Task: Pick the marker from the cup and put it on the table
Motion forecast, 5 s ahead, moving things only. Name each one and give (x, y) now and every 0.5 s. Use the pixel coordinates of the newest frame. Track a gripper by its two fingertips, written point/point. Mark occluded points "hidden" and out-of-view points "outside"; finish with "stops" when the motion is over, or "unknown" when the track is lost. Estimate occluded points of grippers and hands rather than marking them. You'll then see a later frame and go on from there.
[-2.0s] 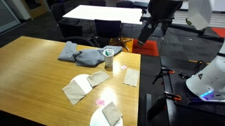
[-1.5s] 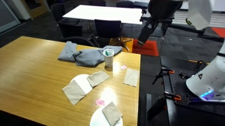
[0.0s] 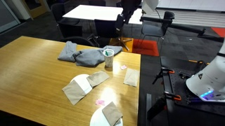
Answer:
gripper: (125, 24)/(118, 32) (120, 30)/(114, 37) (119, 35)/(113, 42) (120, 40)/(113, 46) (121, 44)/(114, 49) (121, 44)/(114, 49) (120, 45)/(113, 50) (115, 48)/(111, 52) (112, 49)/(108, 52) (110, 50)/(107, 53) (109, 51)/(107, 53)

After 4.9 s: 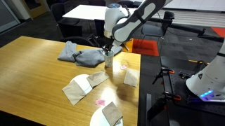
green-capped marker: (108, 58) (108, 58) (108, 58) (108, 58) (108, 58) (108, 58) (108, 58) (109, 56) (109, 51) (108, 45) (111, 41)
gripper: (109, 51)/(107, 53) (109, 51)/(107, 54) (109, 52)/(107, 55) (108, 53)/(106, 55) (108, 53)/(106, 55) (107, 54)/(106, 55) (107, 54)/(106, 55) (108, 51)/(107, 52) (108, 46)/(107, 47) (106, 38)/(105, 39) (108, 32)/(107, 33)

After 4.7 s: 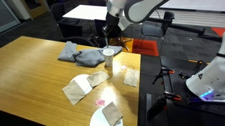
green-capped marker: (107, 42) (114, 40) (122, 42) (129, 48) (133, 54) (134, 55) (134, 55) (134, 56) (132, 58) (129, 65) (125, 72)
gripper: (106, 35)/(105, 36) (111, 31)/(110, 32) (121, 34)/(121, 35) (127, 41)/(126, 42) (132, 48)/(131, 49) (132, 48)/(131, 49) (133, 48)/(132, 48) (135, 47)/(133, 48) (132, 51)/(131, 51) (130, 58)/(128, 58) (126, 64)/(125, 64)

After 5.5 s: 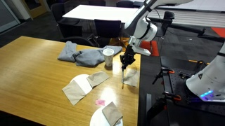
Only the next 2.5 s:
green-capped marker: (123, 76) (121, 78) stops
gripper: (124, 69)/(123, 68) (125, 70)/(121, 70) (128, 68)/(119, 68) (132, 63)/(123, 65) (134, 54)/(126, 57) (137, 50)/(129, 53)

